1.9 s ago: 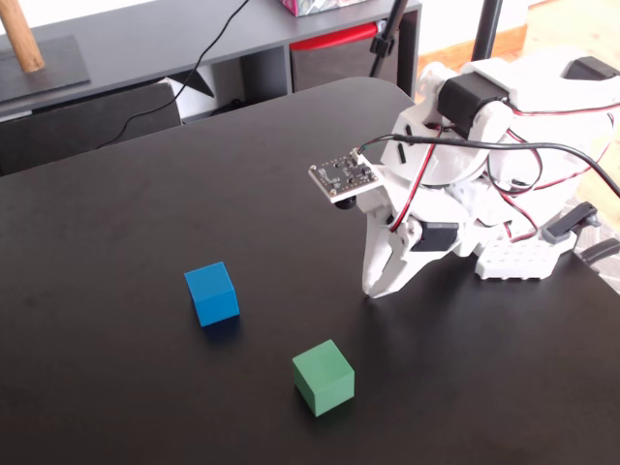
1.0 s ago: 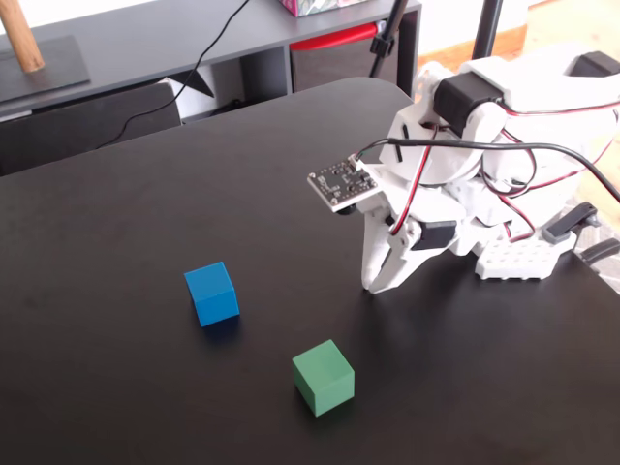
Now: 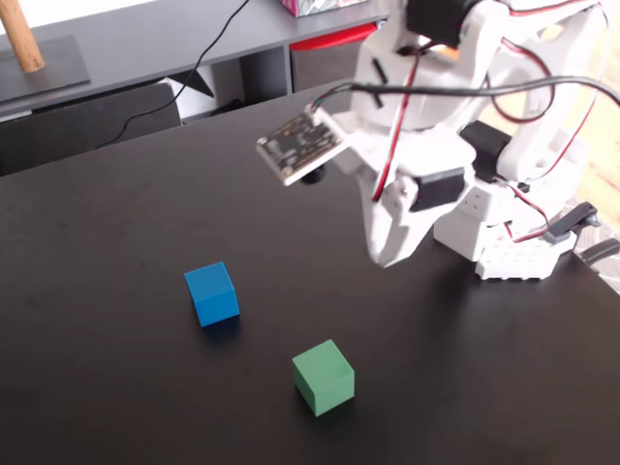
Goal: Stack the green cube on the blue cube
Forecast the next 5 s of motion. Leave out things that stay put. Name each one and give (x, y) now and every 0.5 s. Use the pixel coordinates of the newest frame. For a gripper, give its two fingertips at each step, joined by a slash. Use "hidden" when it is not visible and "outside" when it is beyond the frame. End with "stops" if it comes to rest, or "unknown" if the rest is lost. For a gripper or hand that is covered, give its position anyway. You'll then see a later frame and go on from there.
green cube: (324, 377) (324, 377) (323, 377) (322, 376) (350, 369) (372, 363) stops
gripper: (376, 263)/(376, 263) (379, 297)/(390, 311) (335, 326)/(384, 397) (310, 355)/(359, 425) (308, 347)/(352, 416) (301, 335)/(344, 404) (280, 301)/(315, 369) (293, 262)/(312, 323) (363, 266)/(393, 327) (374, 322)/(407, 389) (353, 346)/(383, 413)

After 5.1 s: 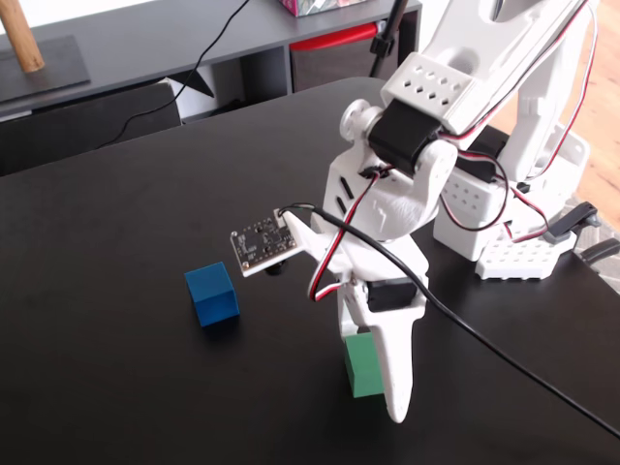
green cube: (372, 363) (367, 350) (387, 336) (298, 296) (208, 255) (193, 250) (199, 267) (197, 264) stops
gripper: (351, 346)/(380, 413) (352, 348)/(361, 372) (371, 336)/(381, 358) (286, 290)/(294, 312) (182, 259)/(183, 281) (182, 251)/(182, 271) (193, 278)/(194, 298) (186, 273)/(187, 293) (188, 270)/(193, 328) (180, 267)/(182, 336) (162, 218)/(159, 272)

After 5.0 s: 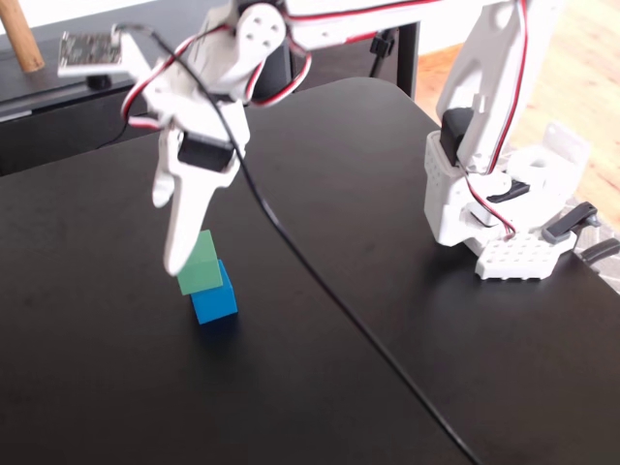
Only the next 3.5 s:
gripper: (162, 218)/(159, 272) (234, 168)/(235, 169) (304, 186)/(304, 186) (342, 237)/(342, 237) (362, 276)/(362, 276) (370, 283)/(370, 283) stops

